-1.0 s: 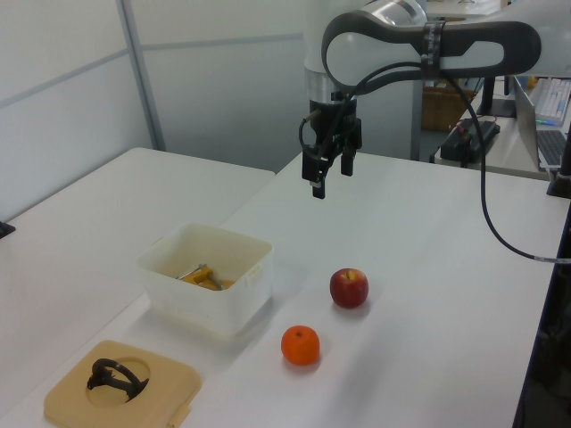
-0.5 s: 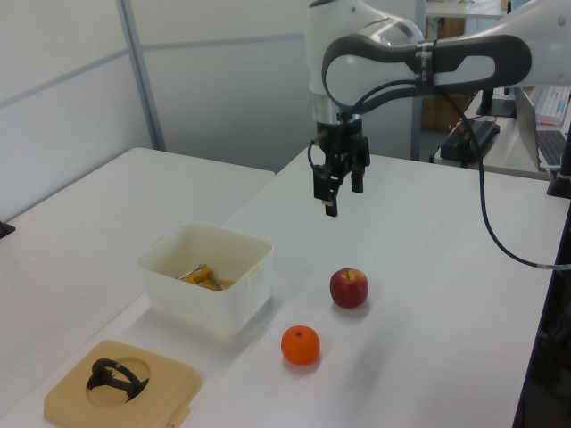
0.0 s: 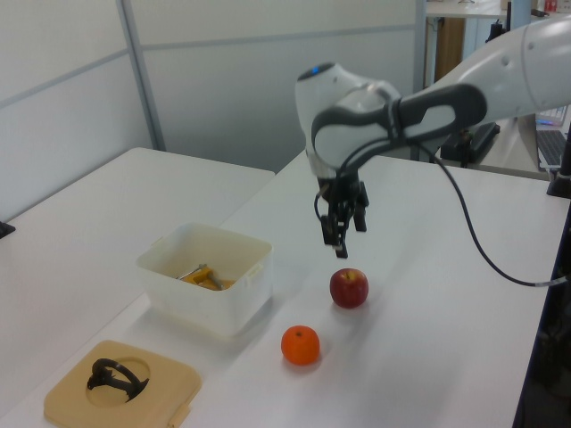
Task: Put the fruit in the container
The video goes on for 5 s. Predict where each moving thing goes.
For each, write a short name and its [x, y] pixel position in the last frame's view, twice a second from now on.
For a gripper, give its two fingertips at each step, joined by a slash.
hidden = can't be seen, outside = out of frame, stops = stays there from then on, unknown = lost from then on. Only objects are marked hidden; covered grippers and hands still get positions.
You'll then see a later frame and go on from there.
red apple: [349, 288] [349, 288] [350, 286] [315, 247] [266, 223] [239, 267] [236, 280] stops
orange: [301, 345] [301, 345] [301, 345] [301, 345] [301, 345] [301, 345] [301, 345] [301, 345] [299, 343] [289, 308] [261, 253]
gripper: [361, 234]/[344, 259] [361, 265]/[346, 291] [362, 273]/[348, 296] [333, 211]/[317, 234] [277, 196]/[261, 220] [263, 213]/[238, 236] [289, 260]/[274, 289] [313, 309]/[304, 342] [307, 328]/[300, 361] [291, 303]/[283, 331] [273, 233]/[260, 257]

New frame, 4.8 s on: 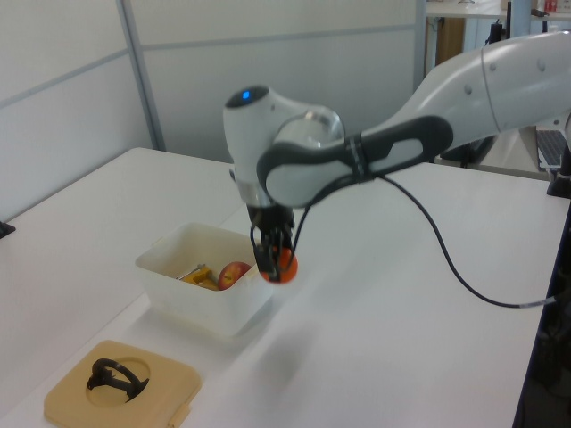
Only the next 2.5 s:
orange: [278, 265] [237, 238] hidden hidden hidden hidden
gripper: [287, 252]/[276, 277] [250, 229]/[231, 250] [247, 230]/[219, 254] [292, 219]/[266, 246] [346, 173]/[321, 196] [364, 166]/[338, 188]

